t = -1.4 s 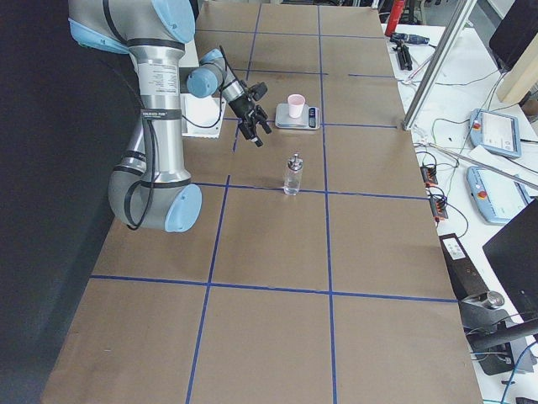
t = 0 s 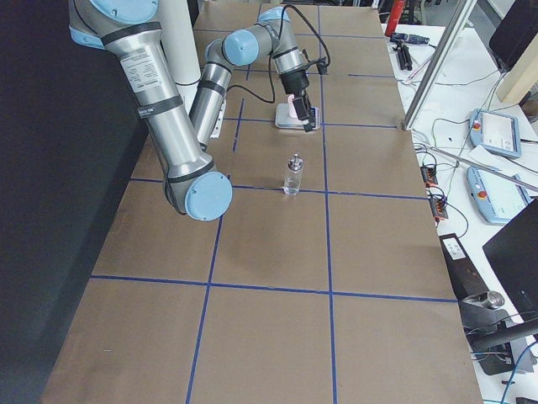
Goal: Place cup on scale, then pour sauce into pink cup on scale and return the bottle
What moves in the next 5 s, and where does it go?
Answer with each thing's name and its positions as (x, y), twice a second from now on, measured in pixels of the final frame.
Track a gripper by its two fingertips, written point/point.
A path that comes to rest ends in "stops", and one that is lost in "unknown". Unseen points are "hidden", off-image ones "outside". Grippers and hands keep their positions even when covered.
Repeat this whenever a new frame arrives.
robot's right gripper: (313, 126)/(312, 134) (327, 149)/(332, 164) (325, 192)/(337, 214) (304, 221)/(316, 247) (294, 236)/(304, 263) (292, 254)/(303, 281) (288, 260)/(297, 288) (290, 259)/(296, 288) (289, 260)/(294, 289) (285, 259)/(288, 288) (287, 252)/(285, 281)

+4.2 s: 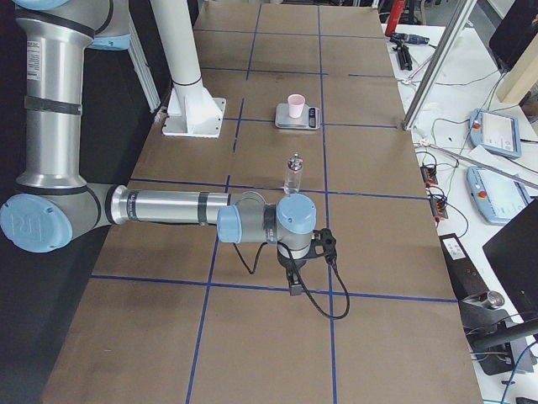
robot's right gripper: (288, 260)/(293, 289) (284, 256)/(285, 285) (290, 250)/(287, 279) (294, 249)/(293, 278) stops

